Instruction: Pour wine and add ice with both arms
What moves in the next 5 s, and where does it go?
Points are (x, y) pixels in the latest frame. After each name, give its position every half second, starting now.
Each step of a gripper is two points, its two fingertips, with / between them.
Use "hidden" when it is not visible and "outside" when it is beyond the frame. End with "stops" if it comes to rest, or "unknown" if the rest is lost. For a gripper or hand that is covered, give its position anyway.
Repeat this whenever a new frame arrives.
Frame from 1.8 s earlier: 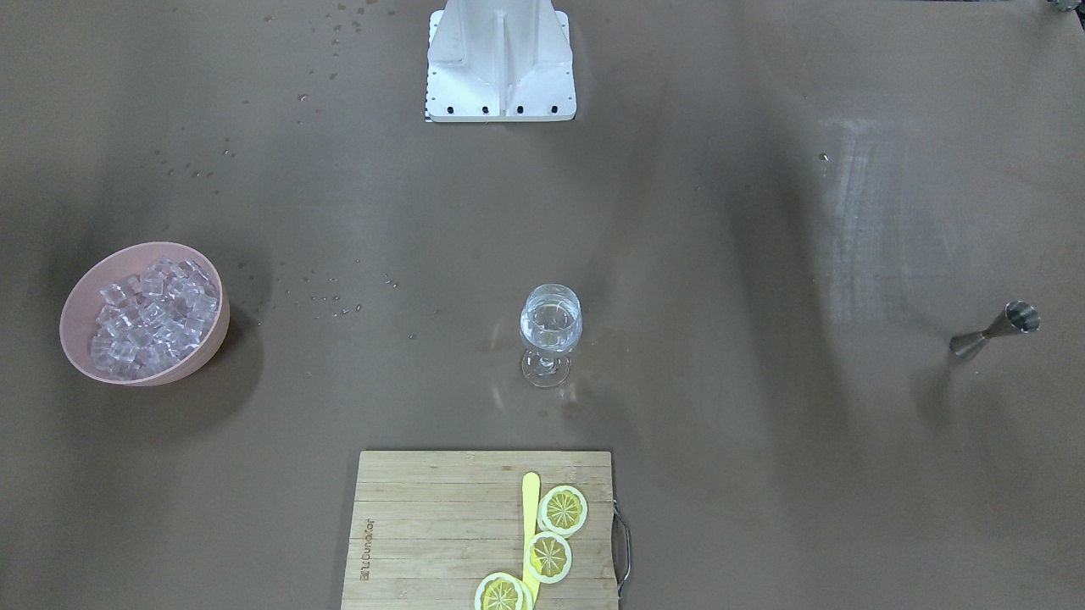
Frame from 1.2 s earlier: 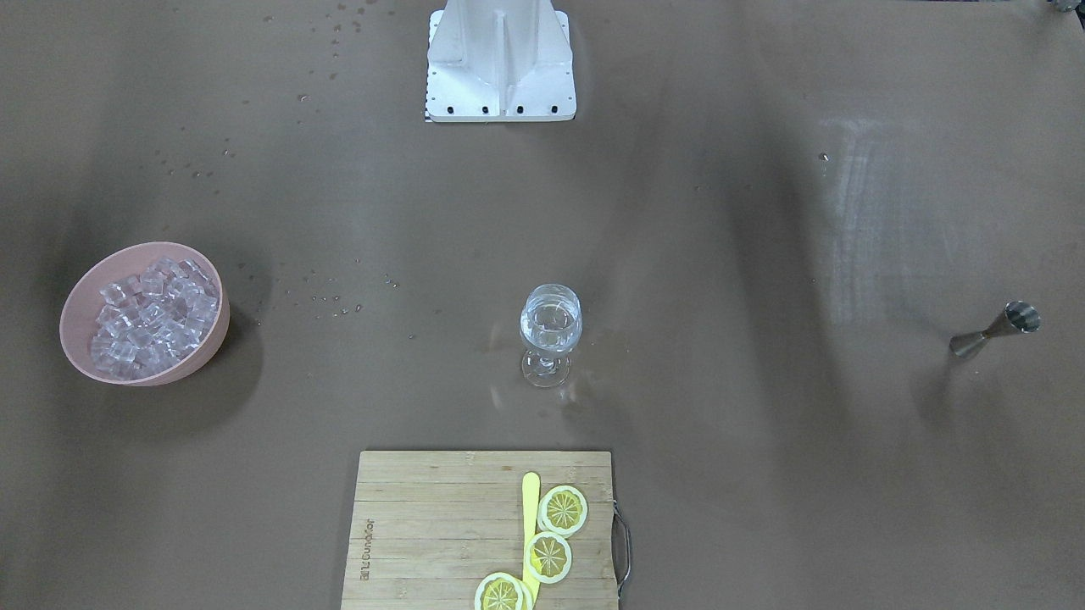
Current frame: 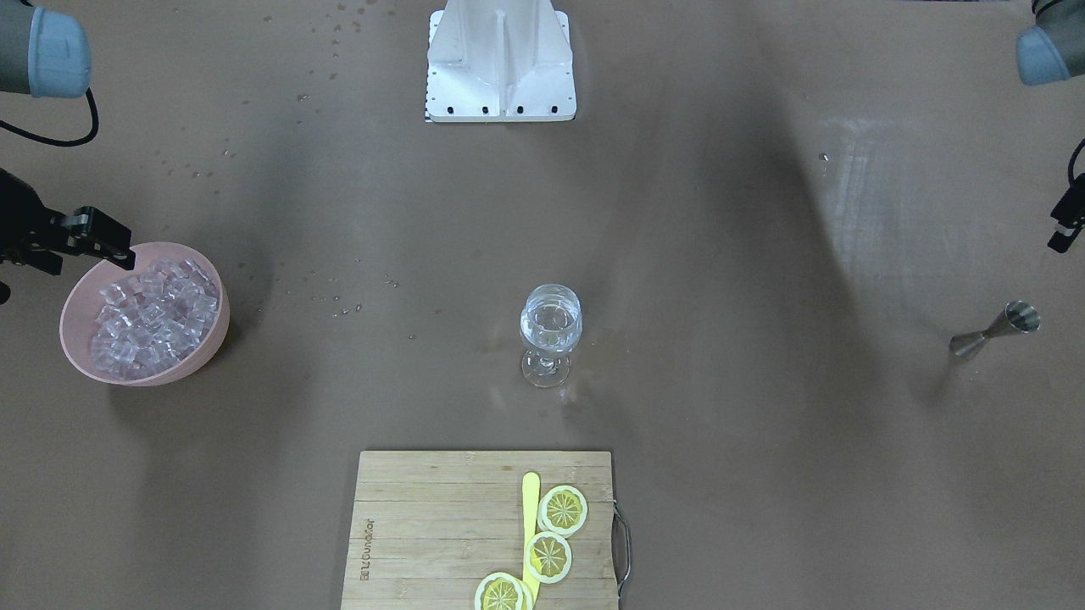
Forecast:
robot's left gripper: outside/(1059, 248) outside/(1047, 257) (1079, 268)/(1023, 275) (1054, 280)/(997, 285) (1041, 295)/(986, 300) (1024, 314)/(973, 321) (1023, 320)/(974, 327) (1036, 317)/(985, 327) (1019, 317)/(969, 327) (1012, 325)/(963, 336) (1003, 333)/(957, 342)
robot's right gripper: (128, 266)/(54, 271) (129, 272)/(79, 274) (125, 288)/(81, 290) (152, 290)/(115, 291) (163, 288)/(127, 289) (166, 286)/(130, 288) (165, 285)/(130, 286) (162, 285)/(135, 286) (160, 297)/(141, 299) (179, 300)/(161, 301) (180, 297)/(162, 298)

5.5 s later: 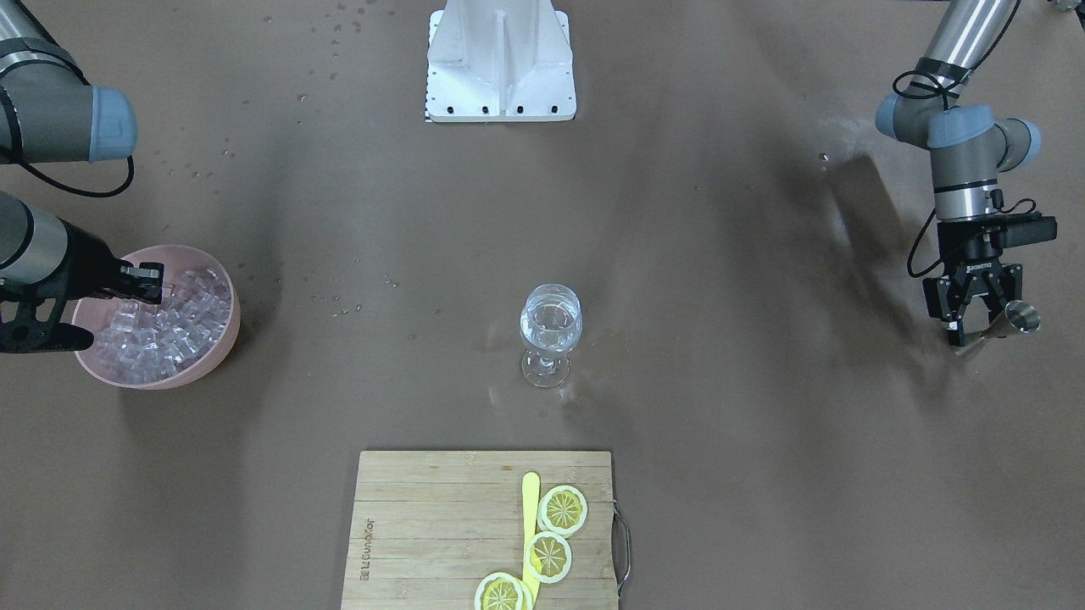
robot's left gripper: (997, 337)/(957, 346) (998, 336)/(960, 344) (995, 338)/(968, 344) (992, 340)/(969, 344) (996, 340)/(973, 345) (997, 341)/(976, 345) (995, 343)/(982, 346) (995, 344)/(983, 347) (994, 345)/(982, 347) (998, 346)/(985, 348) (994, 341)/(978, 343)
robot's right gripper: (157, 300)/(157, 300) (156, 302)/(156, 302) (171, 321)/(140, 323) (181, 334)/(123, 339) (180, 358)/(129, 364) (181, 357)/(132, 362) (183, 349)/(135, 351) (182, 340)/(136, 342) (182, 338)/(156, 339) (191, 334)/(169, 336) (173, 325)/(150, 326)

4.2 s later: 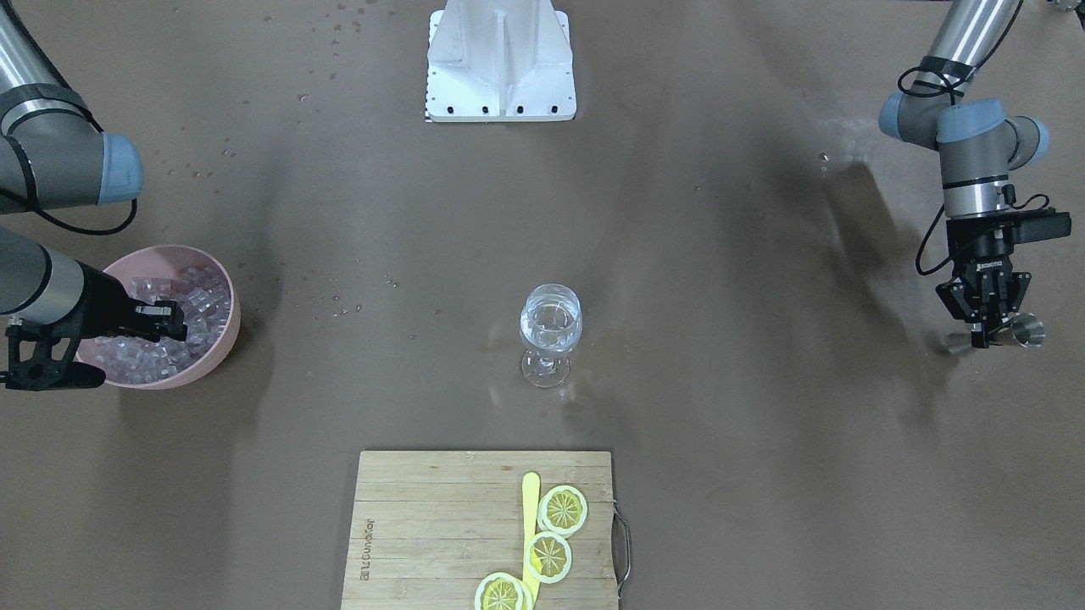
steel jigger: (999, 336) (992, 331) (986, 327) (979, 332) (934, 337) (833, 333) (731, 329) (695, 304) (665, 277) (647, 274) (628, 271)
clear ice cube: (185, 320) (177, 316) (170, 312) (168, 310) (168, 311) (159, 315) (150, 318) stops
robot's left gripper: (995, 346)/(982, 348) (999, 346)/(985, 348) (989, 339)/(972, 341) (981, 349)/(963, 353) (966, 359)/(947, 363) (858, 373)/(839, 377) (735, 349)/(717, 350) (702, 317)/(684, 319) (672, 297)/(655, 300) (646, 287)/(630, 289) (637, 284)/(621, 288)
robot's right gripper: (184, 337)/(161, 338) (191, 333)/(169, 334) (166, 321)/(142, 322) (157, 318)/(132, 320) (166, 319)/(140, 321) (165, 321)/(139, 324) (144, 335)/(117, 337) stops

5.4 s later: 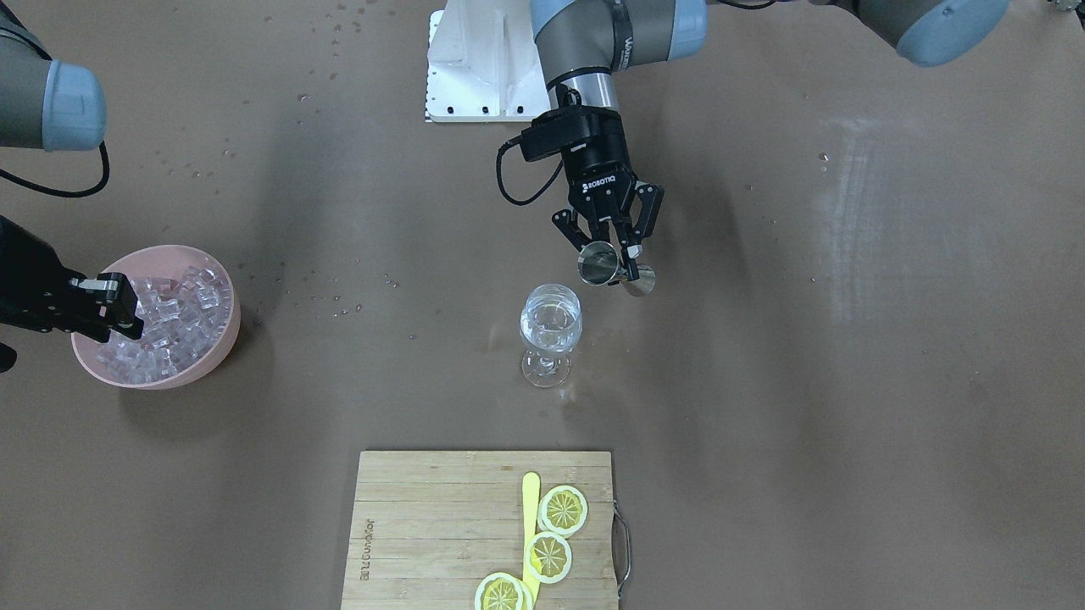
steel jigger: (614, 269) (609, 272) (605, 276) (604, 282) (604, 290) (605, 295) (609, 296) (614, 296) (614, 293) (608, 283) (652, 286)
robot's left gripper: (633, 283)/(617, 287) (627, 288)/(612, 292) (622, 289)/(608, 293) (627, 289)/(613, 293) (622, 298)/(609, 302) (625, 305)/(613, 309) (632, 308)/(620, 312) (638, 307)/(626, 312) (633, 301)/(621, 305) (619, 291)/(606, 295) (640, 292)/(624, 296)

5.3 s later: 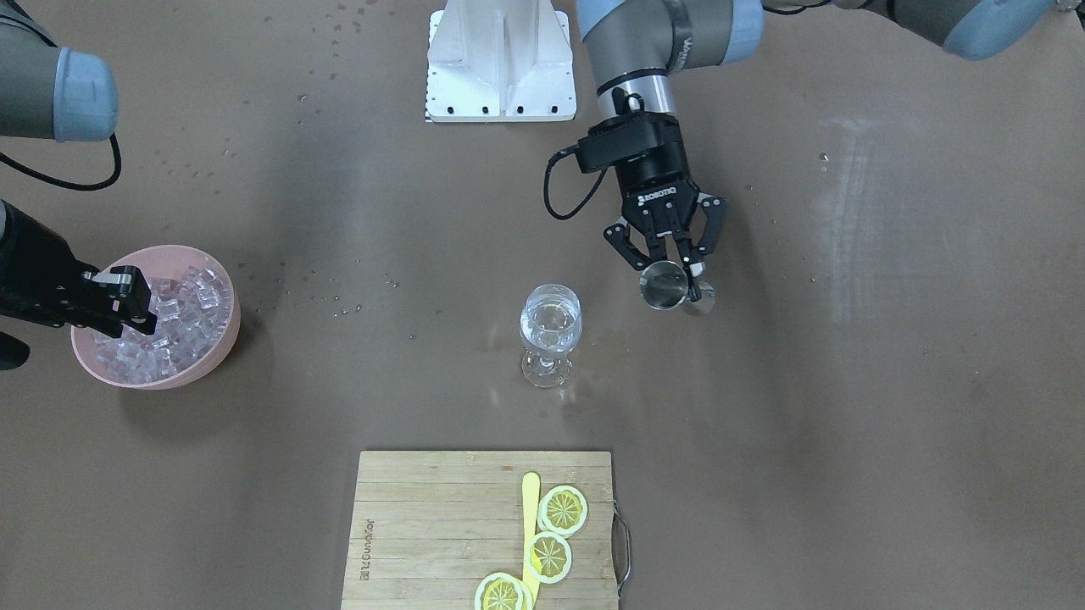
steel jigger: (675, 288) (802, 332) (937, 351) (1024, 360) (1063, 361) (1077, 358) (1073, 353) (1057, 348) (1035, 344) (1018, 342) (1009, 341)
clear ice cube: (154, 315) hidden hidden hidden hidden hidden (553, 322) stops
robot's left gripper: (696, 304)/(678, 308) (803, 347)/(783, 348) (949, 365)/(930, 365) (1038, 371)/(1021, 371) outside/(1070, 371) outside outside/(1079, 356) (1062, 353)/(1049, 354) (1023, 352)/(1010, 353) (1007, 351)/(994, 351) (1005, 350)/(991, 351)
robot's right gripper: (150, 333)/(121, 335) (214, 320)/(185, 321) (361, 292)/(333, 291) (508, 302)/(480, 298) (580, 337)/(552, 332) (585, 338)/(558, 333) (587, 332)/(542, 326) (572, 340)/(494, 330) (403, 383)/(324, 379) (193, 399)/(111, 398) outside

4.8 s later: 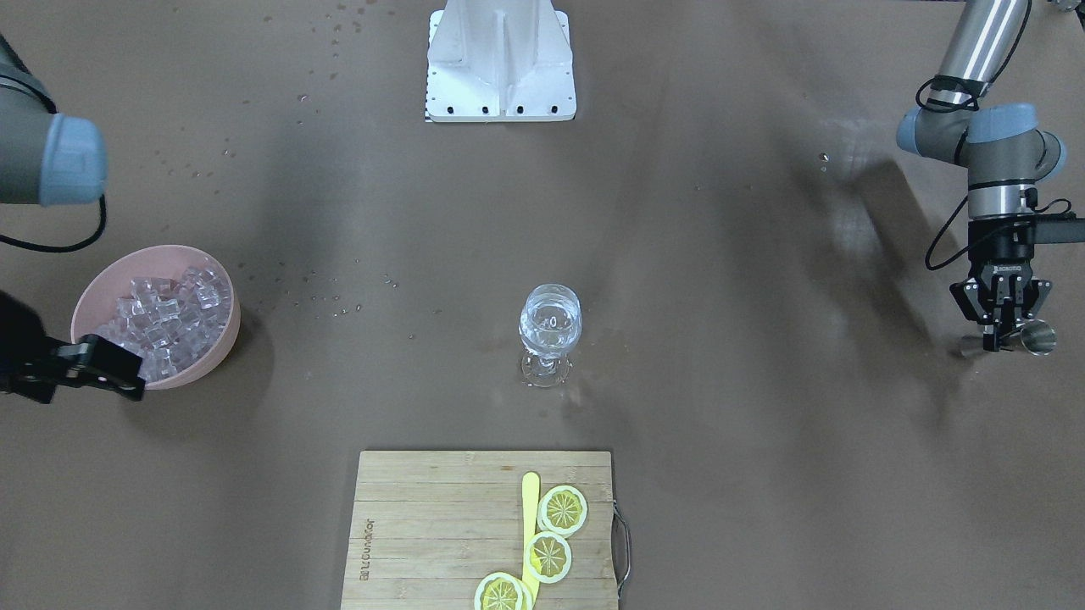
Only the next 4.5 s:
robot's left gripper: (1005, 350)/(992, 351) (1002, 350)/(989, 351) (999, 353)/(986, 353) (1012, 348)/(970, 349) (1021, 337)/(965, 338) (1027, 314)/(972, 313) (1030, 308)/(974, 307) (1056, 312)/(1000, 312) (1082, 316)/(1023, 318) outside
robot's right gripper: (51, 397)/outside outside outside outside outside outside outside outside outside outside

